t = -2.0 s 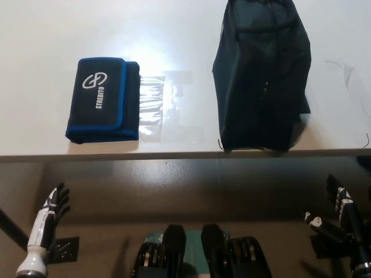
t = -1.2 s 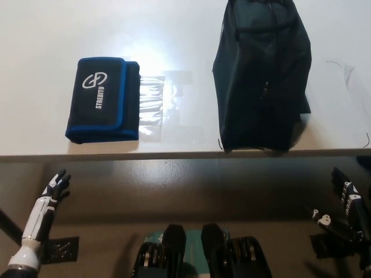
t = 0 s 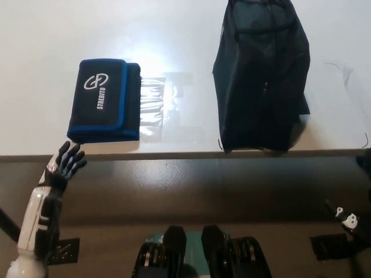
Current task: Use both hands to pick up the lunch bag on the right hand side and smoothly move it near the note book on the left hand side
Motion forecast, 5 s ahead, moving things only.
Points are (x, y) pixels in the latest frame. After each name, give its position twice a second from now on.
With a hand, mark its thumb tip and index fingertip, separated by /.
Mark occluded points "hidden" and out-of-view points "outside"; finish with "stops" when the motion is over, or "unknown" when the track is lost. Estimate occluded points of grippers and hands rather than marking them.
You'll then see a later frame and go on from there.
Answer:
black lunch bag: (262, 72) (262, 72) (262, 72) (262, 72) (262, 72) (262, 72) (259, 69) (249, 62) (234, 59) (207, 60) (174, 64)
left robot hand: (53, 196)/(68, 142) (77, 131)/(97, 70) (124, 68)/(141, 17) (180, 19)/(190, 0) (206, 0)/(202, 0) (209, 0)/(201, 7) (203, 19)/(196, 35) (213, 30)/(208, 45) (206, 30)/(201, 46) (175, 33)/(172, 44) (132, 42)/(135, 43)
right robot hand: (326, 201)/(368, 152) (337, 171)/(370, 125) (344, 133)/(370, 88) (339, 93)/(370, 46) (325, 69)/(356, 39) (316, 53)/(334, 43) (307, 52)/(321, 42) (286, 44)/(293, 33) (264, 40)/(269, 28) (237, 43)/(240, 31) (202, 47)/(206, 33)

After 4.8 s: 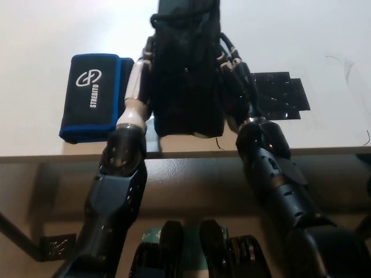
black lunch bag: (188, 62) (153, 67) (146, 68) (162, 67) (166, 67) stops
left robot hand: (151, 37)/(151, 43) (104, 49)/(112, 42) (94, 46)/(104, 42) (94, 50)/(101, 42) (80, 61)/(84, 55) (59, 115)/(61, 100) (33, 164)/(36, 139) (13, 200)/(18, 168) (16, 192)/(24, 166) (12, 197)/(21, 170) (3, 211)/(13, 181)
right robot hand: (218, 46)/(221, 33) (179, 49)/(183, 33) (169, 53)/(174, 27) (183, 58)/(204, 31) (217, 75)/(251, 39) (265, 123)/(306, 84) (297, 162)/(343, 122) (318, 186)/(366, 147) (311, 178)/(354, 140) (314, 187)/(354, 147) (321, 201)/(359, 157)

